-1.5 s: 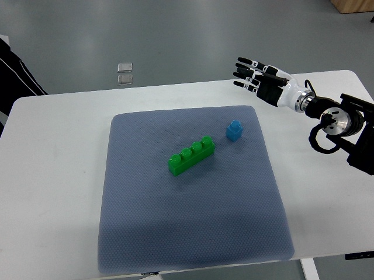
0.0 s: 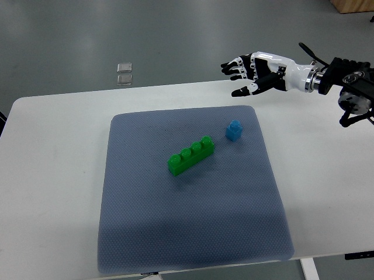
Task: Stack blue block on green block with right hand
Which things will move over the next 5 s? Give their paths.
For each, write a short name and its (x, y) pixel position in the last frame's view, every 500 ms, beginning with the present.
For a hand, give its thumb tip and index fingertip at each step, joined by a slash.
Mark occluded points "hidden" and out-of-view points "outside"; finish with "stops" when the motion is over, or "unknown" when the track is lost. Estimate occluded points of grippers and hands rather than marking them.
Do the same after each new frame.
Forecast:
blue block: (234, 131) (234, 131) (234, 131) (234, 131) (234, 131) (234, 131) (234, 132) (234, 132) (218, 123) (202, 131) (198, 138)
robot hand: (232, 94)/(222, 70) (239, 119)/(225, 99) (242, 135)/(226, 117) (241, 136)/(227, 121) (240, 136)/(227, 124) (240, 134)/(228, 125) (239, 133)/(228, 125) (239, 134)/(228, 125) (224, 126)/(213, 116) (209, 133)/(196, 125) (205, 140)/(191, 131)

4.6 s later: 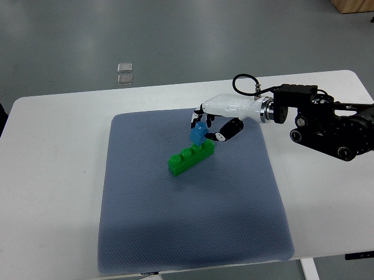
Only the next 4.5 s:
blue block: (199, 134) (198, 139) (199, 143) stops
robot hand: (206, 136)/(192, 127) (205, 141)/(191, 132) (205, 144)/(192, 137) (205, 148)/(192, 141) (208, 150)/(191, 139) (211, 151)/(191, 138) (207, 139)/(189, 120) (213, 116)/(198, 95) (231, 95)/(218, 77) (233, 90)/(224, 70)

